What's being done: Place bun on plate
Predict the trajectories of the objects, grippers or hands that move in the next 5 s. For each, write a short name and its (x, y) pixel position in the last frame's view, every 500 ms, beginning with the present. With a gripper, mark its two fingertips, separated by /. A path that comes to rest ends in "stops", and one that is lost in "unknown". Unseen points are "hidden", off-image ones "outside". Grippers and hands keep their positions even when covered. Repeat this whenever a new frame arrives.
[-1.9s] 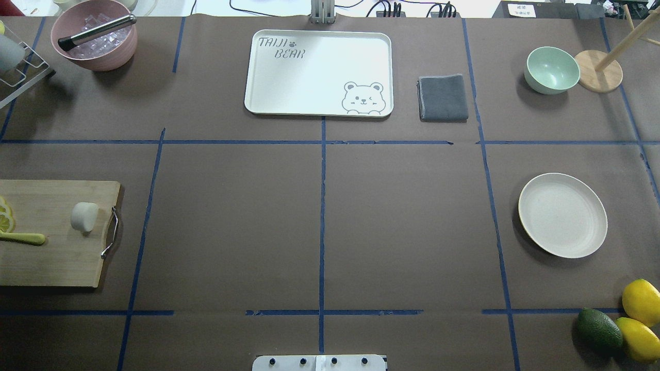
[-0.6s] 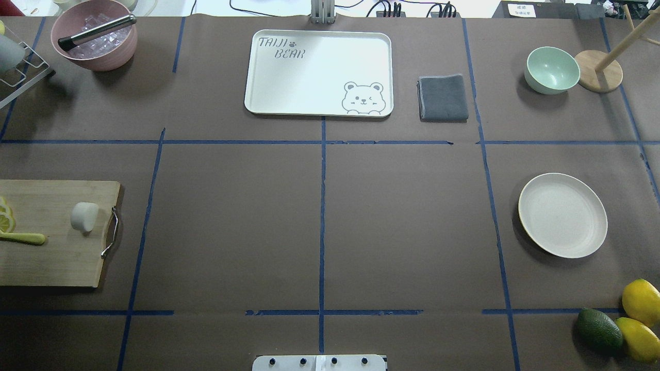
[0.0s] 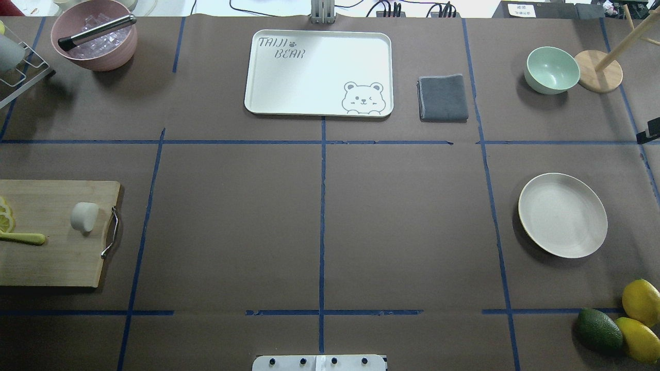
round white plate: (563, 215) (563, 215) (563, 215) (563, 215) (563, 215) (563, 215) (559, 211) (531, 180) (464, 171) (357, 183) (321, 199)
robot's right gripper: (640, 141)/outside (597, 168)/(635, 172) (586, 195)/(622, 197) (582, 206)/(618, 208) (583, 212)/(618, 213) (587, 216)/(611, 217) (598, 217)/(601, 217) (596, 196)/(598, 196) (500, 163)/(501, 163) (393, 189)/(395, 190) (362, 208)/(364, 209)

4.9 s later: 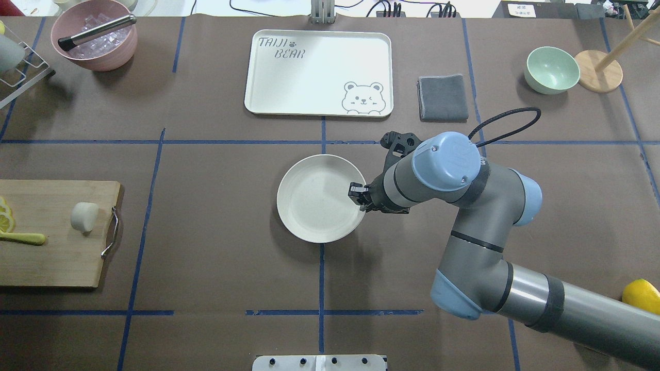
robot's left gripper: outside outside outside outside outside (11, 197)/(55, 197) (47, 210)/(87, 209) (64, 209)/(102, 209) (67, 214)/(103, 214) (69, 217)/(103, 218) (77, 218)/(98, 218)
robot's right gripper: (364, 205)/(366, 206) (362, 210)/(364, 211) (353, 204)/(375, 211) (370, 177)/(411, 188) (426, 143)/(470, 146) (491, 126)/(535, 124) (543, 123)/(586, 117) (571, 127)/(615, 121) (577, 131)/(621, 125) stops

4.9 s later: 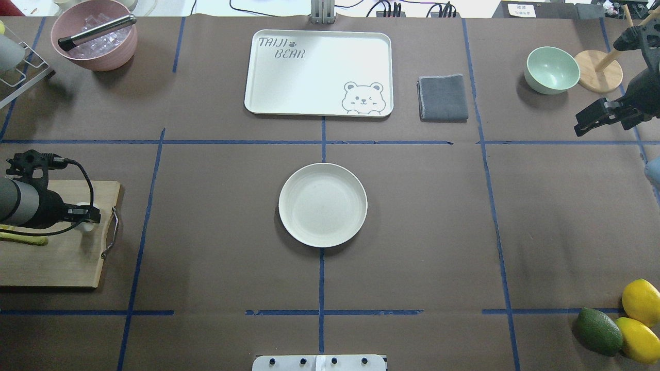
white steamed bun: (85, 216) (106, 206) (128, 195) (160, 188) (229, 194) (298, 200) (320, 206) stops
robot's left gripper: (74, 218)/(100, 218) (80, 218)/(94, 218) (90, 214)/(102, 214) (163, 183)/(176, 182) (257, 193)/(270, 191) (308, 203)/(320, 200) (315, 205)/(327, 203) (307, 207)/(336, 202) (286, 188)/(326, 184) (179, 149)/(224, 152) (30, 103)/(77, 113)
robot's right gripper: (578, 132)/(622, 126) (578, 132)/(622, 126) (585, 129)/(629, 124) (610, 136)/(655, 131) (645, 144)/outside (655, 147)/outside (656, 147)/outside (656, 146)/outside outside outside outside

